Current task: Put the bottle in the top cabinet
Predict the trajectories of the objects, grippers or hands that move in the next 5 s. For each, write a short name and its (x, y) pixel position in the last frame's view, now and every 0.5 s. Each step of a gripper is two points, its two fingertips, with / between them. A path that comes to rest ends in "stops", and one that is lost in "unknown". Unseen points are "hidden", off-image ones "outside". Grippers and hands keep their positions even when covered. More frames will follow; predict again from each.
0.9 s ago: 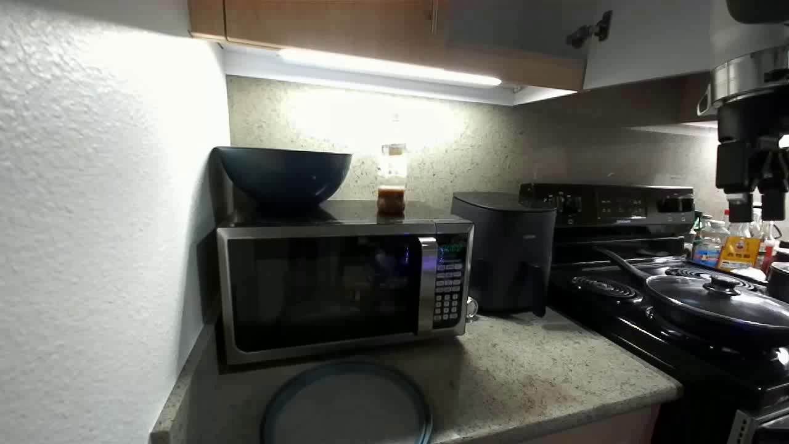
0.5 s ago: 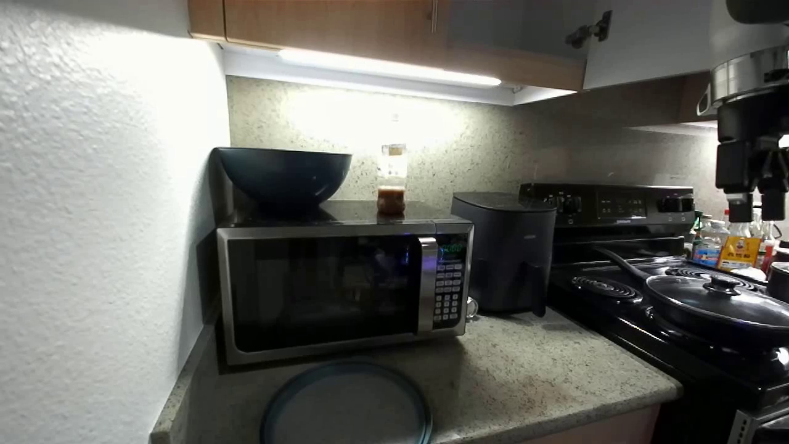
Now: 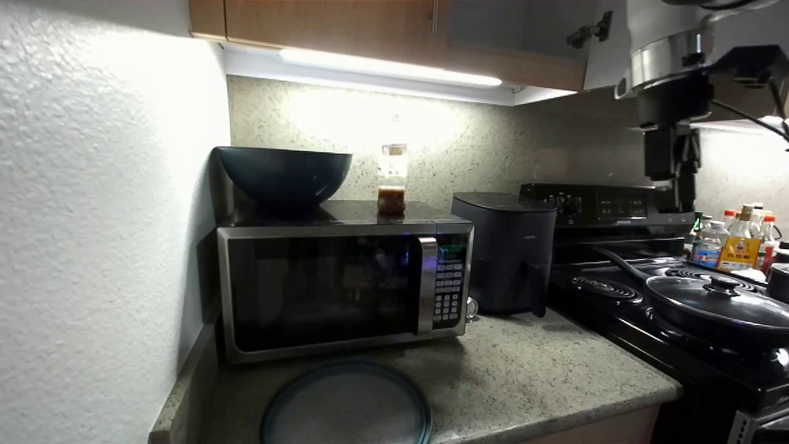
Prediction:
clear bottle with brown liquid: (392, 170) (392, 170) (392, 170) (392, 170) (392, 170) (392, 170) (392, 170) (389, 170) (380, 170) (376, 170) (418, 166)
gripper: (688, 200)/(668, 208) (592, 177)/(580, 189) (561, 179)/(539, 187) (512, 193)/(480, 197) (480, 186)/(446, 183) (434, 179)/(401, 171) (427, 170)/(395, 164) (413, 162)/(381, 157) (390, 157)/(364, 152) (382, 157)/(365, 154) (420, 157)/(402, 153)

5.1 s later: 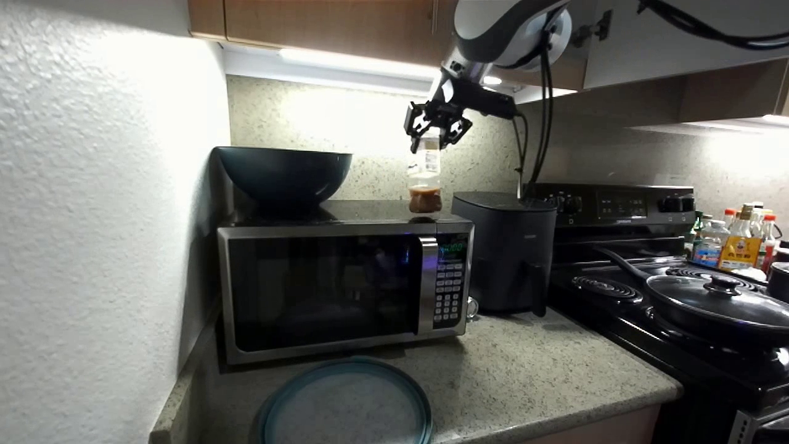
clear bottle with brown liquid: (425, 165) (451, 163) (464, 146) (485, 118) (506, 89) (526, 60) (521, 38) (514, 18) (501, 12) (493, 8) (494, 9)
gripper: (431, 157)/(412, 153) (461, 154)/(440, 150) (467, 142)/(447, 139) (520, 69)/(497, 68) (540, 44)/(516, 43) (540, 45)/(516, 44) (539, 45)/(515, 44) outside outside outside outside

